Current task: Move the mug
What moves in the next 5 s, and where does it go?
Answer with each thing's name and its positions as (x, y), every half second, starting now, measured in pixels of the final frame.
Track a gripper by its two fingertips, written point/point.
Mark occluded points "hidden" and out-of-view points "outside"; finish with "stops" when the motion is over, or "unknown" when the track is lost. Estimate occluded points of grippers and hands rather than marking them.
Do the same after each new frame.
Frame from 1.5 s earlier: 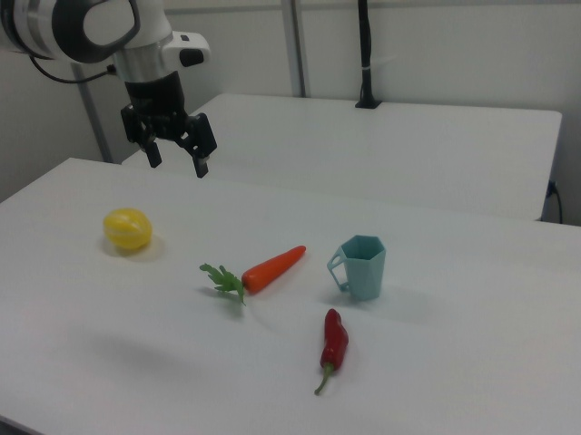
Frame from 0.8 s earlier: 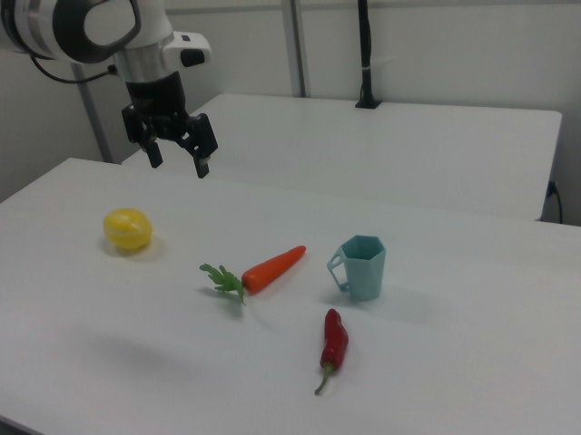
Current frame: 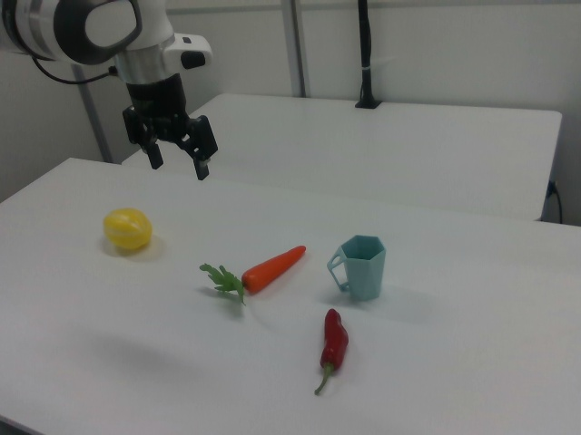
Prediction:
light blue hexagonal mug: (360, 267) (360, 267) (360, 267) (360, 267) (360, 267) (360, 267) (360, 267) (362, 268) (366, 267) (371, 266) (364, 249)
gripper: (203, 177)/(161, 168) (198, 181)/(166, 165) (227, 191)/(214, 164) (273, 211)/(263, 182) (310, 234)/(300, 204) (333, 264)/(323, 233) (343, 286)/(332, 258) (345, 294)/(337, 278) (344, 295)/(339, 286) (349, 285)/(345, 278) (350, 284)/(347, 277)

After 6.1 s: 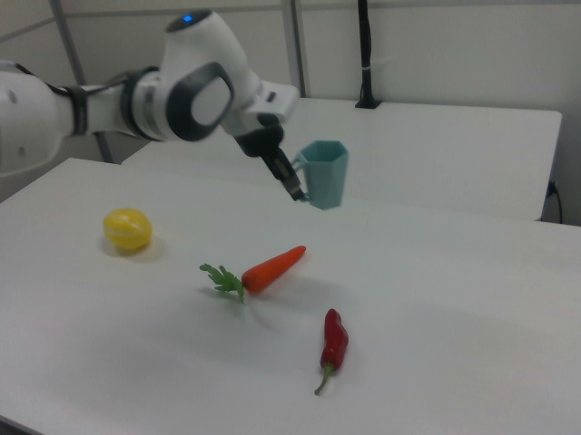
light blue hexagonal mug: (322, 174) (262, 206) (202, 238) (155, 268) (163, 289) (166, 296) (169, 303) stops
gripper: (303, 200)/(298, 194) (209, 185)/(202, 181) (147, 239)/(137, 236) (141, 289)/(131, 287) (155, 312)/(144, 311) (161, 322)/(150, 321) (170, 323)/(140, 320) (170, 292)/(129, 286) (149, 215)/(109, 206) (149, 179)/(111, 167) (190, 164)/(147, 155)

